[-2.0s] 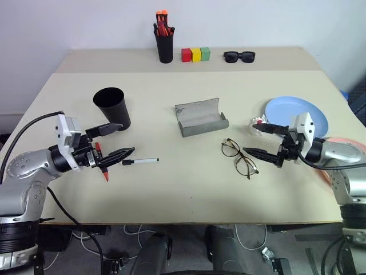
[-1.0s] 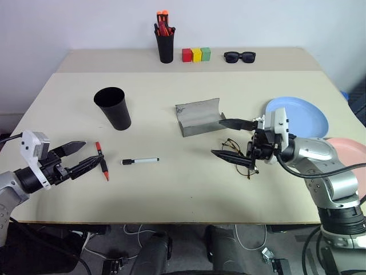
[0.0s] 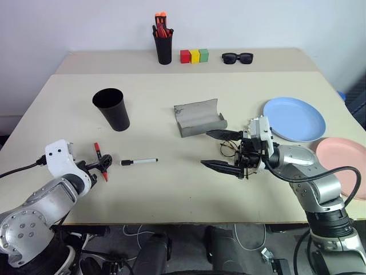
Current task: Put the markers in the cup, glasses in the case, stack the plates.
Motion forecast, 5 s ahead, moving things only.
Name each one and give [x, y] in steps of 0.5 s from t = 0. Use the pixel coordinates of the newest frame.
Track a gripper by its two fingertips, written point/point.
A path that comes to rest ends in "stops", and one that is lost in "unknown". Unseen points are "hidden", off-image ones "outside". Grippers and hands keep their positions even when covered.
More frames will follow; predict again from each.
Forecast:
red and black marker: [102, 162] [103, 161] [105, 159] [106, 158] [34, 82] [73, 33] [93, 69] [113, 104] [117, 111] stops
pink plate: [350, 168] [351, 169] [352, 171] [352, 172] [357, 176] [355, 174] [353, 172] [351, 170] [347, 166] stops
left gripper: [104, 158]/[111, 159] [104, 159]/[111, 159] [105, 159]/[109, 160] [105, 159]/[108, 159] [34, 87]/[39, 85] [71, 34]/[76, 33] [81, 49]/[96, 51] [91, 65]/[116, 70] [125, 103]/[140, 123] [108, 134]/[114, 159] [127, 152]/[126, 174]
right gripper: [205, 133]/[200, 162] [206, 137]/[202, 167] [207, 138]/[202, 168] [208, 139]/[203, 169] [210, 132]/[205, 162] [220, 112]/[210, 135] [219, 112]/[209, 136] [219, 112]/[208, 137] [221, 115]/[212, 140] [222, 146]/[218, 175] [221, 143]/[217, 171]

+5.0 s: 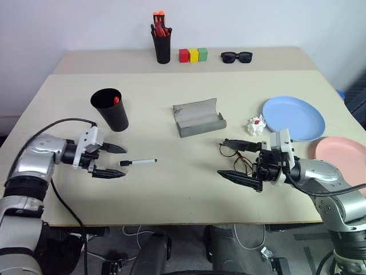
white marker with black cap: [137, 162] [142, 156] [136, 131] [104, 93] [71, 55] [91, 69] hidden hidden hidden hidden hidden
gray glasses case: [198, 118] [198, 118] [198, 118] [198, 118] [198, 118] [198, 118] [198, 118] [198, 118] [198, 118] [198, 118] [189, 124]
left gripper: [127, 152]/[126, 174] [137, 153]/[136, 163] [132, 134]/[133, 136] [102, 100]/[105, 101] [73, 66]/[78, 65] [91, 79]/[97, 78] [90, 80]/[114, 84] [125, 81]/[142, 94] [197, 98]/[213, 115] [202, 124]/[212, 135] [194, 132]/[196, 135]
right gripper: [221, 143]/[217, 171] [222, 138]/[215, 166] [221, 132]/[213, 160] [220, 126]/[211, 153] [219, 121]/[210, 146] [219, 121]/[210, 146] [219, 121]/[210, 147] [229, 119]/[217, 141] [236, 120]/[222, 141] [255, 127]/[239, 148] [253, 124]/[237, 146]

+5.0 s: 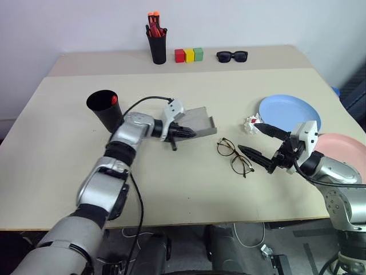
gray glasses case: [189, 124] [180, 143] [186, 146] stops
round-framed eyeglasses: [237, 158] [237, 158] [237, 158] [237, 158] [237, 158] [237, 158] [237, 158] [232, 155] [210, 142] [189, 128] [188, 143]
left gripper: [194, 132]/[196, 135] [181, 150]/[182, 152] [188, 156]/[189, 159] [182, 119]/[185, 141] [164, 122]/[168, 146] [150, 124]/[154, 150] [150, 127]/[155, 153] [148, 129]/[154, 154] [136, 134]/[141, 158] [123, 140]/[128, 162] [123, 142]/[129, 166]
right gripper: [253, 124]/[237, 146] [244, 127]/[230, 148] [246, 123]/[231, 144] [242, 129]/[227, 149] [245, 135]/[229, 156] [244, 144]/[232, 160] [238, 154]/[235, 158] [230, 153]/[228, 156] [209, 139]/[207, 143] [188, 126]/[186, 129] [188, 141]/[186, 145]

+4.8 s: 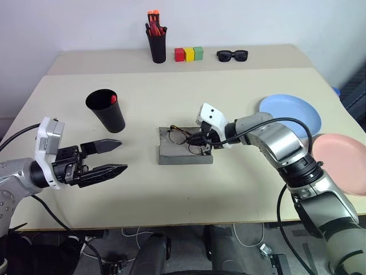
gray glasses case: [186, 146] [185, 147] [186, 149] [186, 150] [186, 150] [186, 150] [187, 152] [188, 154] [188, 154] [189, 158] [190, 162]
round-framed eyeglasses: [189, 140] [186, 147] [184, 154] [184, 156] [184, 156] [184, 157] [185, 158] [186, 159] [186, 159] hidden hidden
left gripper: [122, 143]/[128, 166] [124, 141]/[130, 166] [127, 130]/[136, 154] [144, 121]/[150, 134] [164, 115]/[166, 117] [172, 119]/[174, 121] [173, 129]/[175, 131] [176, 135]/[178, 136] [179, 126]/[180, 127] [180, 134]/[181, 135] [181, 143]/[182, 144]
right gripper: [188, 137]/[186, 141] [188, 147]/[186, 151] [186, 132]/[182, 148] [198, 128]/[192, 151] [211, 133]/[203, 158] [212, 135]/[203, 160] [212, 134]/[203, 159] [212, 132]/[202, 157] [213, 131]/[202, 155] stops

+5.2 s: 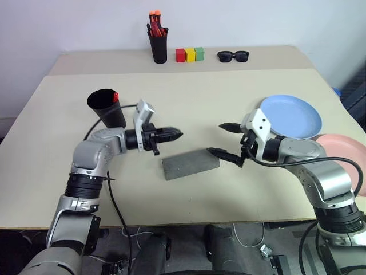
pink plate: [345, 164] [345, 164] [345, 164] [350, 154] [333, 113] [308, 117] [289, 121] stops
crumpled white paper ball: [253, 124] [253, 124] [253, 124] [253, 124] [253, 124] [252, 125] [250, 125] [250, 125] [249, 124] [257, 121] [264, 118]
left gripper: [182, 132]/[184, 134] [169, 127]/[174, 147] [177, 117]/[178, 144] [177, 118]/[179, 144] [173, 114]/[178, 139] [170, 116]/[176, 142] [167, 116]/[174, 142] stops
right gripper: [218, 125]/[206, 148] [290, 131]/[271, 149] [322, 154]/[303, 171] [323, 156]/[321, 160] [306, 113]/[302, 117] [286, 107]/[274, 116] [265, 103]/[247, 115] [249, 119]/[234, 131] [248, 120]/[243, 127] [259, 115]/[252, 118] [271, 110]/[261, 110]

